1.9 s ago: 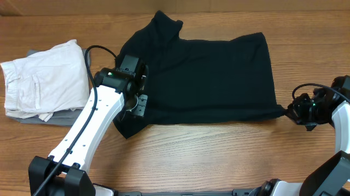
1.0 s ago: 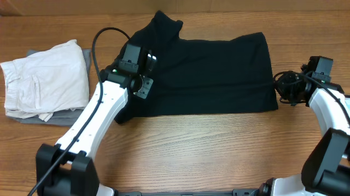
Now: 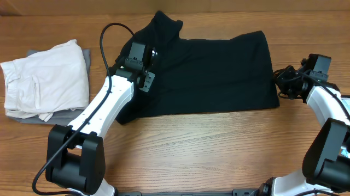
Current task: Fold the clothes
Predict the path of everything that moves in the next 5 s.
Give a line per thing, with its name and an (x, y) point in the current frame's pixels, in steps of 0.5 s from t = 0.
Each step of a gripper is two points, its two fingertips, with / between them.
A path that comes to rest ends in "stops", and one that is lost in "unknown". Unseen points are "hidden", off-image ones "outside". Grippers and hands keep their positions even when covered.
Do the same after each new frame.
robot's left gripper: (131, 73)/(143, 78) (111, 84)/(130, 86) (132, 92)/(141, 92) (133, 92)/(134, 92) (129, 79)/(129, 79) (126, 81)/(130, 81) (121, 81)/(135, 82) (123, 89)/(134, 90) (125, 89)/(132, 89) (127, 88)/(127, 88) (126, 72)/(126, 72)
robot's right gripper: (273, 75)/(278, 82) (269, 80)/(278, 93) stops

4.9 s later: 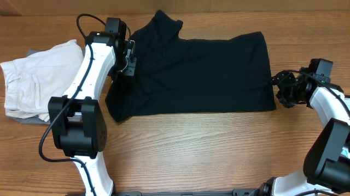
robot's left gripper: (126, 74)/(126, 74) (127, 63)/(127, 63) (126, 55)/(127, 55) (118, 53)/(126, 55) (117, 88)/(130, 90) (127, 100)/(127, 100) (114, 87)/(120, 88) (101, 85)/(111, 85) (99, 89)/(113, 89) stops
robot's right gripper: (268, 81)/(277, 95) (268, 81)/(277, 95) (268, 81)/(277, 95) (268, 81)/(278, 95) (268, 81)/(278, 95) (268, 82)/(277, 96) (268, 82)/(278, 96) (269, 82)/(278, 96) (269, 83)/(280, 96) (256, 86)/(264, 91) (263, 88)/(263, 88)

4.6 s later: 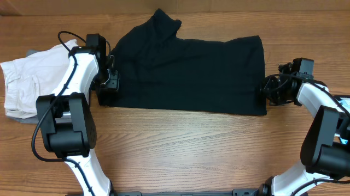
black t-shirt: (184, 71) (184, 71) (184, 70) (184, 71) (186, 72) (197, 77) stops
robot's left gripper: (100, 89)/(115, 89) (100, 89)/(116, 89) (100, 89)/(116, 89) (99, 89)/(116, 89) (100, 89)/(117, 89) (101, 91)/(115, 92) (107, 100)/(127, 99) (110, 99)/(129, 97) (119, 93)/(134, 95) (126, 93)/(128, 93) (129, 97)/(129, 97)
robot's right gripper: (257, 88)/(263, 93) (263, 84)/(263, 84) (265, 82)/(265, 82) (266, 95)/(273, 103) (263, 105)/(263, 105) (280, 116)/(280, 117) (279, 105)/(285, 115) (280, 99)/(286, 110) stops

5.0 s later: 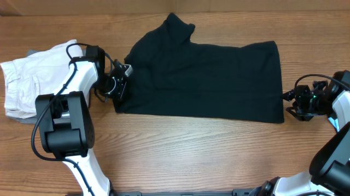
black t-shirt: (199, 78) (198, 78) (197, 78) (195, 78) stops
robot's left gripper: (129, 97)/(129, 97) (118, 89)/(127, 91) (104, 95)/(116, 94) (115, 102)/(124, 103) (109, 98)/(109, 98) (107, 97)/(109, 97) (107, 96)/(109, 96) (107, 95)/(109, 96) (104, 95)/(107, 96) (96, 96)/(110, 96) (108, 84)/(119, 82)
robot's right gripper: (280, 97)/(287, 109) (281, 94)/(288, 106) (281, 93)/(289, 106) (281, 92)/(289, 106) (285, 87)/(292, 98) (265, 94)/(276, 103) (268, 102)/(273, 106) (274, 102)/(274, 102) (278, 94)/(278, 94) (274, 89)/(282, 99) (271, 95)/(278, 105)

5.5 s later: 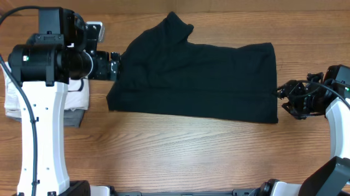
black t-shirt: (194, 77) (194, 77) (194, 78) (199, 88) (203, 93) (205, 95) (202, 95) (189, 98) (185, 99) stops
robot's left gripper: (94, 65)/(119, 65) (120, 92)/(120, 92) (122, 106)/(122, 106) (120, 114)/(121, 114) (111, 142)/(111, 141) (109, 109)/(109, 109) (129, 105)/(129, 105) (105, 119)/(105, 119) (101, 81)/(117, 78) (109, 57)/(132, 56) (128, 71)/(146, 70)
robot's right gripper: (274, 93)/(282, 104) (274, 105)/(274, 105) (267, 114)/(267, 114) (272, 121)/(272, 121) (288, 134)/(288, 134) (290, 110)/(292, 114) (284, 107)/(285, 110) (283, 107)/(285, 110) (274, 80)/(279, 87) (269, 56)/(277, 64) (258, 60)/(266, 67)

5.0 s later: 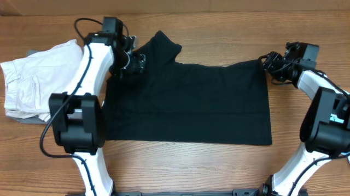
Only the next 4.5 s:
black t-shirt: (185, 99) (185, 99) (196, 97) (198, 96) stops
robot's left gripper: (128, 71)/(146, 70) (129, 72)/(148, 71) (130, 69)/(149, 68) (135, 66)/(153, 65) (136, 64)/(154, 63) (141, 55)/(157, 55) (149, 37)/(168, 41) (159, 43)/(173, 47) (163, 45)/(166, 46) (145, 36)/(150, 38)
robot's right gripper: (258, 60)/(266, 67) (259, 68)/(259, 68) (276, 61)/(276, 61) (279, 65)/(279, 65) (279, 66)/(279, 67) (276, 77)/(276, 77) (275, 80)/(275, 80) (274, 82)/(274, 82) (275, 83)/(275, 83) (282, 73)/(282, 73)

